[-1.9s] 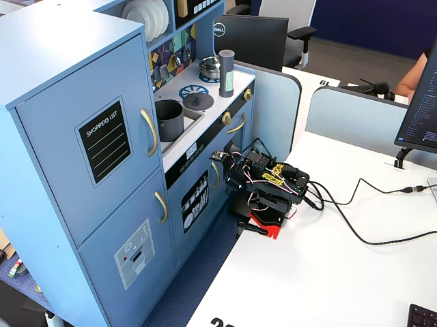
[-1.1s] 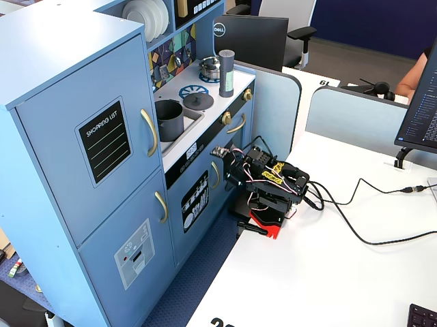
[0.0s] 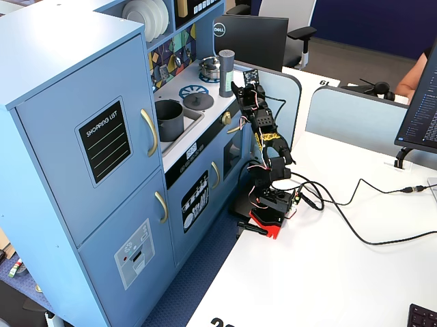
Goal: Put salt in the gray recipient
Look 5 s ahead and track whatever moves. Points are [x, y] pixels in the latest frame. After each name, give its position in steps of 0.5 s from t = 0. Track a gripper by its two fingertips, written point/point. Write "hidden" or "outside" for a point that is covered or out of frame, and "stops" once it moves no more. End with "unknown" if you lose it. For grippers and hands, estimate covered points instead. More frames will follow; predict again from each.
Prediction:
gray cylindrical salt shaker: [226, 74] [226, 74] [225, 73] [223, 72] [221, 56] [192, 65] [171, 81] [165, 82] [163, 89] [162, 94] [159, 87]
black robot gripper: [231, 82]/[237, 87] [222, 79]/[236, 82] [216, 74]/[233, 76] [212, 69]/[228, 70] [209, 49]/[226, 55] [185, 54]/[195, 66] [165, 67]/[169, 86] [165, 69]/[156, 89] [164, 79]/[154, 95] [162, 83]/[154, 99] [158, 74]/[151, 93]

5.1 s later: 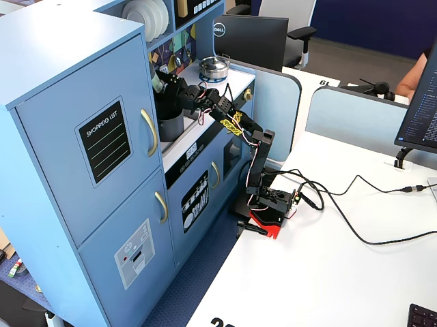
gray cylindrical salt shaker: [158, 84] [162, 95] [168, 77] [219, 52] [223, 63] [227, 73] stops
black robot gripper: [157, 71]/[151, 91] [161, 84]/[154, 100] [163, 64]/[167, 84] [207, 45]/[223, 52] [212, 61]/[229, 60] [215, 69]/[232, 69] [216, 72]/[233, 71] [216, 75]/[235, 73] [218, 88]/[235, 84] [219, 140]/[230, 135] [216, 187]/[224, 186]

